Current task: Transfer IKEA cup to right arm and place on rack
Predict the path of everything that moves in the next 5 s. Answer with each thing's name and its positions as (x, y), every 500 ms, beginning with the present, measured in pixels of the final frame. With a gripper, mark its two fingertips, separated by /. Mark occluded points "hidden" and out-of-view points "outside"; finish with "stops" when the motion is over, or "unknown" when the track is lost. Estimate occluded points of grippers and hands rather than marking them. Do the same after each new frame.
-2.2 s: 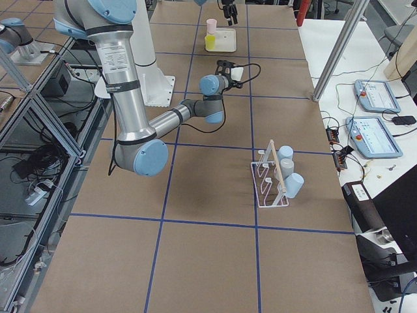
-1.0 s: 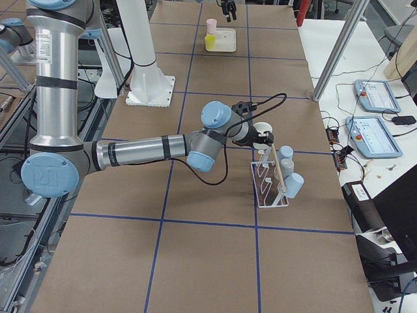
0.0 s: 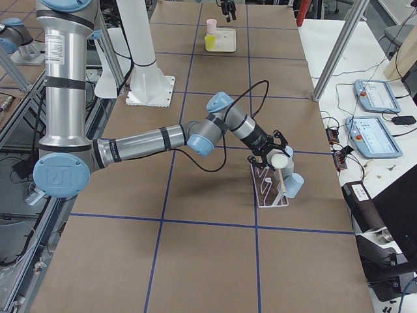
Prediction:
white cup: (277, 158) (273, 158) (268, 158) (265, 159) (266, 161) (267, 162) (266, 165) (265, 168) (264, 170) stops
robot's right gripper: (275, 169)/(288, 157) (273, 167)/(284, 155) (267, 164)/(277, 152) (264, 165)/(274, 153) (266, 166)/(275, 154) (268, 167)/(277, 155) (267, 168)/(277, 156) (267, 169)/(276, 157) (264, 169)/(276, 153) (262, 159)/(276, 143) (249, 139)/(266, 132)

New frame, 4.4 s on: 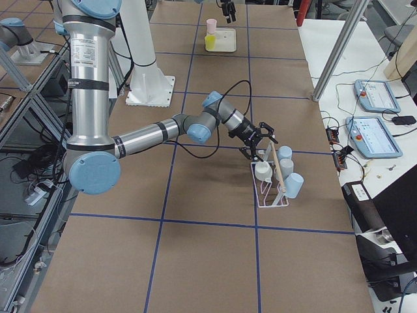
yellow cup: (210, 42) (210, 42) (210, 42) (210, 42) (210, 42) (210, 42) (210, 42) (215, 36) (221, 29) (223, 32) (222, 35)
robot's left gripper: (234, 23)/(229, 24) (234, 21)/(230, 24) (229, 21)/(225, 26) (220, 29)/(216, 35) (214, 33)/(210, 39) (214, 35)/(210, 41) (213, 39)/(212, 41) (217, 34)/(217, 34) (224, 25)/(224, 25) (227, 28)/(227, 28) (223, 34)/(223, 34)
robot's right gripper: (263, 161)/(276, 144) (251, 141)/(267, 134) (237, 117)/(252, 122) (227, 108)/(241, 117) (226, 108)/(241, 117) (226, 109)/(240, 117) (225, 110)/(240, 118) (226, 111)/(240, 119) (226, 105)/(241, 113) (224, 95)/(238, 101) (216, 80)/(231, 85)

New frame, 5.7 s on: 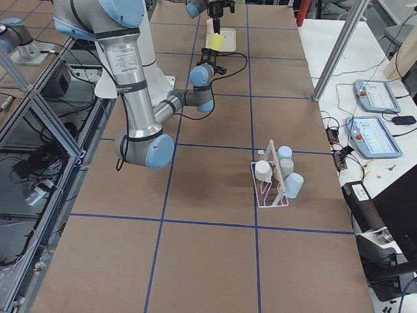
yellow cup: (216, 43) (213, 48) (211, 51) (211, 53) (212, 55) (213, 56) (224, 64) (235, 72) (247, 82) (257, 98) (259, 111)
robot's left gripper: (217, 43)/(217, 43) (214, 47)/(214, 47) (212, 50)/(212, 50) (213, 54)/(212, 54) (213, 54)/(213, 54) (213, 54)/(213, 54) (214, 54)/(213, 52) (225, 47)/(223, 46) (234, 32)/(230, 35) (239, 21)/(233, 26) (239, 18)/(233, 23)
robot's right gripper: (206, 64)/(222, 67) (204, 62)/(219, 65) (204, 61)/(219, 64) (203, 61)/(219, 64) (204, 60)/(218, 63) (205, 60)/(217, 63) (207, 61)/(218, 64) (219, 71)/(230, 74) (238, 88)/(249, 90) (256, 111)/(270, 111) (265, 141)/(279, 134)

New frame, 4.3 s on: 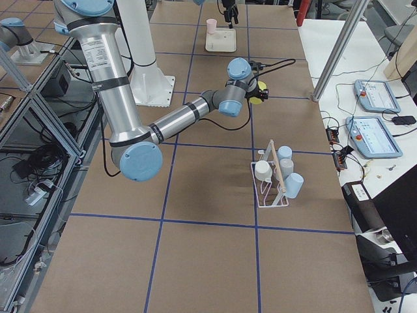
yellow cup: (257, 93) (258, 106) (259, 119) (261, 131) (262, 139) (264, 145) (263, 147) (261, 150) (260, 153) (259, 156) (258, 157)
robot's left gripper: (237, 25)/(231, 29) (239, 18)/(233, 23) (238, 18)/(232, 23) (238, 18)/(232, 23) (238, 19)/(232, 23) (238, 19)/(232, 23) (238, 19)/(232, 23) (238, 19)/(232, 23) (238, 19)/(232, 24) (237, 19)/(231, 24) (235, 13)/(228, 19)
robot's right gripper: (250, 100)/(263, 100) (263, 131)/(277, 127) (265, 148)/(278, 139) (259, 140)/(270, 129) (259, 147)/(269, 136) (262, 150)/(272, 139) (262, 153)/(271, 143) (260, 155)/(270, 144) (257, 155)/(270, 141) (258, 140)/(272, 125) (247, 116)/(262, 107)

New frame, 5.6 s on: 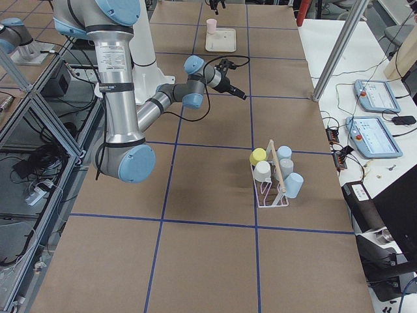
pink cup: (211, 26) (211, 26) (211, 26) (211, 26) (212, 26) (214, 25) (215, 23) (218, 19) (223, 15) (223, 19) (218, 32)
robot's left gripper: (224, 10)/(217, 16) (219, 13)/(213, 19) (218, 14)/(211, 19) (219, 18)/(213, 23) (219, 22)/(216, 25) (216, 24)/(216, 25) (216, 22)/(215, 22) (226, 17)/(226, 17) (229, 11)/(229, 11) (227, 17)/(227, 17) (219, 33)/(219, 33)
robot's right gripper: (233, 94)/(245, 98) (229, 88)/(240, 95) (229, 89)/(239, 96) (229, 91)/(239, 97) (229, 91)/(239, 98) (229, 92)/(239, 98) (229, 92)/(239, 99) (227, 86)/(238, 92) (223, 69)/(234, 76) (212, 65)/(225, 71) (207, 57)/(221, 63)

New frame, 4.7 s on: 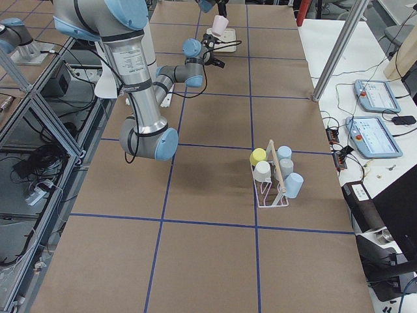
pink cup: (220, 25) (216, 37) (216, 42) (216, 45) (217, 47) (217, 48) (218, 49) (226, 60) (238, 76) (247, 96) (251, 123)
robot's left gripper: (223, 25)/(223, 25) (218, 38)/(218, 38) (219, 44)/(219, 44) (218, 49)/(218, 49) (219, 51)/(219, 51) (219, 51)/(219, 51) (220, 50)/(219, 47) (232, 43)/(229, 39) (241, 26)/(235, 26) (243, 10)/(236, 13) (243, 8)/(235, 12)
robot's right gripper: (208, 61)/(222, 66) (207, 56)/(220, 61) (206, 54)/(220, 60) (206, 54)/(220, 60) (206, 54)/(220, 60) (208, 55)/(219, 60) (209, 56)/(219, 60) (214, 61)/(224, 65) (229, 82)/(239, 85) (243, 97)/(256, 95) (251, 126)/(266, 119)

